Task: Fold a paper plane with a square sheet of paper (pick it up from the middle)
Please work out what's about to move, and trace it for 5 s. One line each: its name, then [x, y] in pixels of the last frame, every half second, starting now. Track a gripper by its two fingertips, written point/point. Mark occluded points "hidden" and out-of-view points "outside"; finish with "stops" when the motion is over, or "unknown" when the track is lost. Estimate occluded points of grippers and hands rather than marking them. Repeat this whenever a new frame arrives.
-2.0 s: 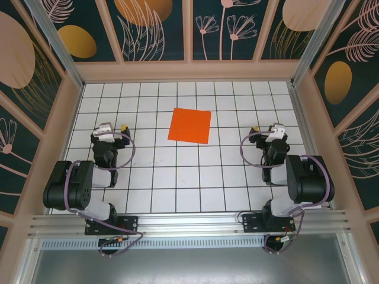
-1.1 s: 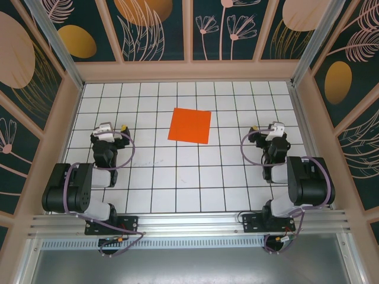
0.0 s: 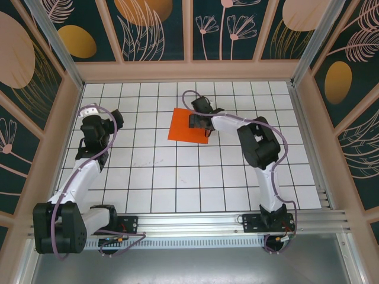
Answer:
orange paper sheet: [190, 125] [200, 133] [207, 139] [209, 139] [215, 140] [218, 145] [220, 147] [218, 147] [215, 147] [211, 147] [185, 140]
robot's left gripper: [94, 121]/[114, 112] [95, 122]/[115, 114] [95, 121]/[115, 112] [96, 122]/[116, 114] [98, 123]/[117, 115] [100, 122]/[119, 114] [100, 123]/[120, 115] [101, 124]/[120, 116] [101, 124]/[120, 116] [104, 124]/[123, 117] [132, 131]/[143, 122]
robot's right gripper: [195, 122]/[214, 122] [205, 133]/[223, 129] [196, 127]/[214, 124] [191, 131]/[209, 128] [209, 130]/[226, 134] [211, 138]/[230, 141] [211, 143]/[230, 145] [213, 144]/[230, 146] [215, 144]/[229, 145] [210, 144]/[216, 145] [188, 135]/[191, 136]

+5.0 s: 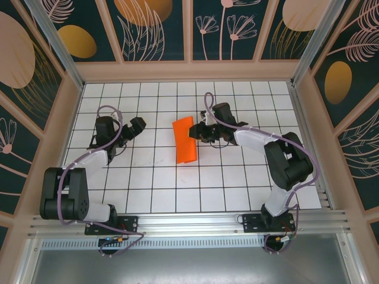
orange paper sheet: [185, 140] [189, 143] [192, 145] [193, 145] [194, 144] [196, 145] stops
robot's left gripper: [132, 131]/[144, 122] [148, 137]/[159, 128] [170, 146]/[176, 141] [181, 147]/[185, 143] [186, 144]/[186, 144] [193, 141]/[193, 141] [190, 144]/[190, 144] [190, 146]/[190, 146] [175, 133]/[187, 129] [166, 130]/[182, 126] [168, 128]/[182, 125]
robot's right gripper: [188, 135]/[191, 136] [193, 142]/[201, 145] [197, 141]/[205, 144] [197, 142]/[205, 145] [197, 142]/[205, 144] [207, 137]/[214, 141] [199, 141]/[208, 145] [199, 144]/[206, 147] stops

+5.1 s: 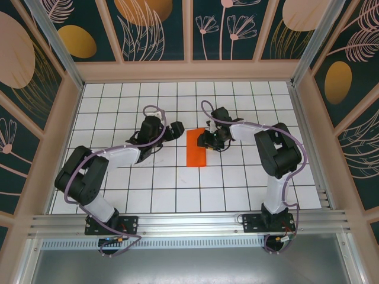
robot's left gripper: [168, 130]/[181, 126] [173, 134]/[180, 131] [178, 137]/[182, 135] [185, 139]/[186, 138] [188, 141]/[189, 141] [192, 141]/[192, 140] [191, 144]/[191, 143] stops
robot's right gripper: [199, 147]/[207, 149] [199, 147]/[207, 149] [199, 148]/[207, 149] [199, 148]/[207, 150] [199, 148]/[207, 150] [199, 148]/[207, 150] [199, 148]/[207, 150] [198, 146]/[206, 148] [201, 139]/[207, 141] [196, 142]/[197, 142] [198, 145]/[198, 145]

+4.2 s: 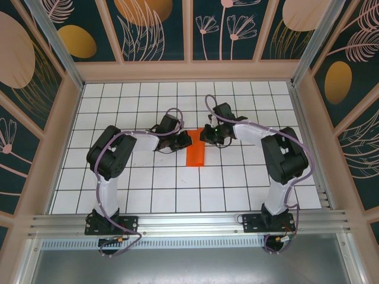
robot's right gripper: [201, 140]/[202, 140] [196, 144]/[197, 145] [203, 147]/[203, 147] [204, 141]/[205, 141] [202, 141]/[202, 141] [199, 135]/[200, 135] [204, 133]/[204, 133] [209, 128]/[209, 128] [201, 150]/[202, 150] [204, 157]/[205, 158] [200, 150]/[200, 150]

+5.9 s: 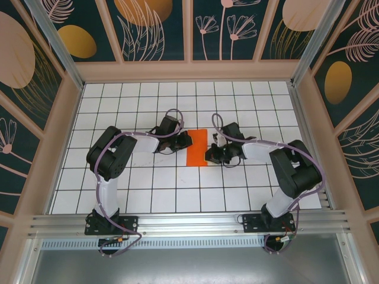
orange paper sheet: [197, 147] [197, 147] [197, 147] [196, 146] [197, 146] [196, 146] [196, 147] [200, 148] [205, 149] stops
robot's left gripper: [190, 144]/[191, 144] [190, 144]/[191, 144] [190, 144]/[191, 144] [186, 139]/[193, 136] [167, 138]/[184, 132] [155, 141]/[171, 134] [162, 142]/[172, 136] [178, 144]/[184, 141] [196, 152]/[199, 151] [200, 153]/[203, 151] [192, 149]/[197, 147]
robot's right gripper: [205, 159]/[205, 160] [200, 152]/[200, 153] [204, 161]/[204, 161] [208, 150]/[208, 150] [203, 158]/[205, 158] [193, 148]/[195, 149] [199, 133]/[202, 134] [205, 138]/[208, 139] [218, 147]/[221, 149] [214, 150]/[215, 151] [209, 156]/[211, 157]

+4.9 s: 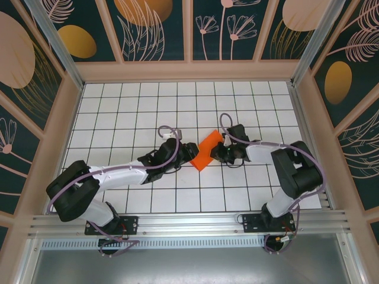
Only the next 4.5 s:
orange paper sheet: [207, 150] [204, 148] [204, 144] stops
robot's left gripper: [193, 149]/[197, 147] [194, 152]/[196, 151] [203, 154]/[204, 154] [202, 157]/[203, 156] stops
robot's right gripper: [211, 156]/[212, 157] [202, 154]/[204, 155] [206, 148]/[207, 148] [206, 154]/[206, 154] [206, 154]/[207, 154] [206, 153]/[206, 153] [206, 153]/[206, 153] [205, 152]/[206, 153] [205, 153]/[205, 153] [216, 142]/[217, 143]

